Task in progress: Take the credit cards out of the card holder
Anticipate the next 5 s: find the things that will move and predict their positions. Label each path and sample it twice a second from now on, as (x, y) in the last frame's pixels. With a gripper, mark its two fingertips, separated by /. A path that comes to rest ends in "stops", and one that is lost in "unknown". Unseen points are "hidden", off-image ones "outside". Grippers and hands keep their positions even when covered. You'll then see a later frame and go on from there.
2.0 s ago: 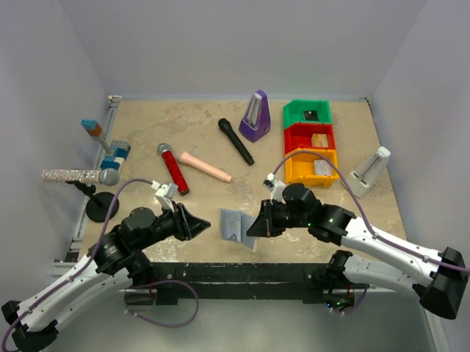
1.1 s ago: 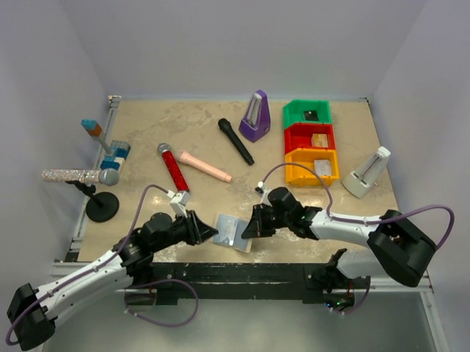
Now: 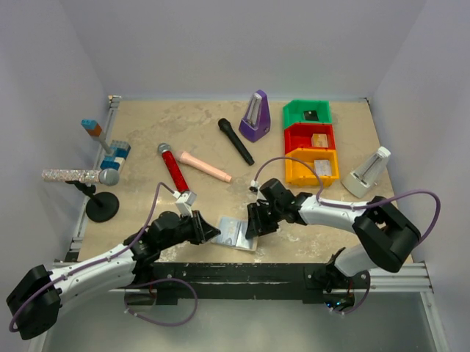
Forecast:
robot's right gripper: (247, 237)/(254, 235) (251, 232)/(266, 229) (247, 219)/(251, 218) (238, 238)/(240, 237) (241, 240)/(244, 239) (239, 238)/(247, 237) (237, 231)/(246, 230) (232, 234)/(240, 233) stops

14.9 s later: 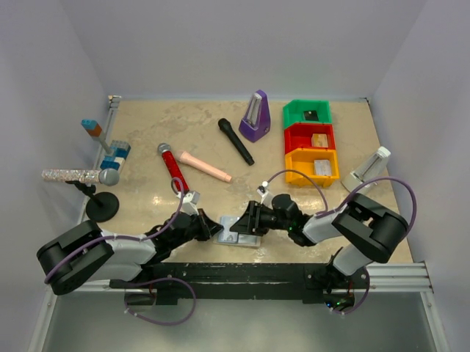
silver credit card: (230, 230) (232, 230) (233, 230) (231, 230) (231, 228) (232, 228) (235, 226) (239, 223) (244, 222) (247, 241) (247, 251)
robot's left gripper: (222, 226)/(222, 226) (224, 227)/(224, 227) (226, 227)/(226, 227) (223, 228)/(223, 228) (222, 228)/(222, 228) (222, 228)/(222, 228) (221, 228)/(221, 228) (214, 228)/(214, 228) (204, 226)/(215, 227) (222, 219)/(229, 230) (233, 230)/(235, 241)
robot's right gripper: (230, 229)/(236, 231) (229, 228)/(235, 230) (232, 230)/(235, 231) (233, 229)/(234, 230) (234, 227)/(235, 227) (235, 226)/(235, 226) (238, 226)/(238, 226) (243, 222)/(243, 222) (247, 221)/(247, 221) (255, 240)/(255, 240) (254, 251)/(254, 251)

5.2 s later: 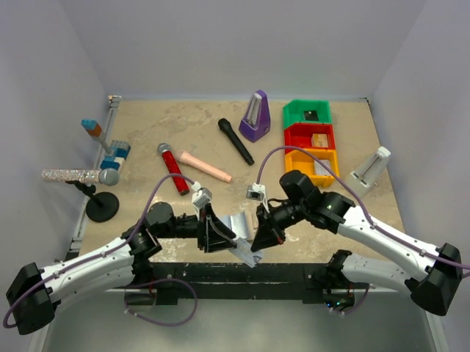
silver credit card: (246, 252) (246, 251) (246, 250) (243, 239) (239, 224) (238, 218) (240, 215) (261, 192) (267, 179) (262, 176) (262, 176)
robot's left gripper: (235, 236)/(236, 244) (237, 242)/(237, 243) (237, 244)/(237, 244) (233, 236)/(233, 236) (226, 218)/(226, 218) (226, 215)/(226, 215) (224, 212)/(226, 216) (200, 207)/(209, 208) (193, 216)/(204, 217) stops
robot's right gripper: (252, 249)/(252, 249) (251, 250)/(251, 250) (252, 251)/(252, 250) (252, 238)/(256, 227) (252, 226)/(258, 220) (249, 218)/(251, 216) (250, 218)/(250, 218) (272, 187)/(272, 187) (270, 176)/(270, 176) (266, 174)/(266, 174) (266, 174)/(267, 174)

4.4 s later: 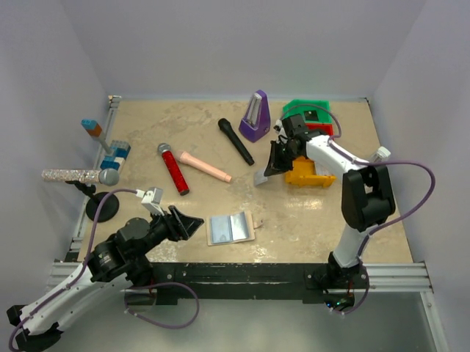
robot's left gripper: (191, 218)/(202, 219) (191, 219)/(202, 220) (191, 219)/(202, 220) (190, 219)/(202, 220) (195, 228)/(208, 229) (200, 234)/(211, 233) (201, 233)/(212, 232) (202, 233)/(212, 232) (203, 232)/(214, 232) stops
robot's right gripper: (267, 175)/(267, 175) (266, 174)/(267, 174) (265, 173)/(269, 174) (268, 169)/(275, 171) (257, 213)/(267, 209) (244, 229)/(255, 225) (244, 228)/(256, 224) (255, 220)/(268, 218) (259, 222)/(263, 221) (257, 224)/(261, 223) (260, 224)/(260, 224)

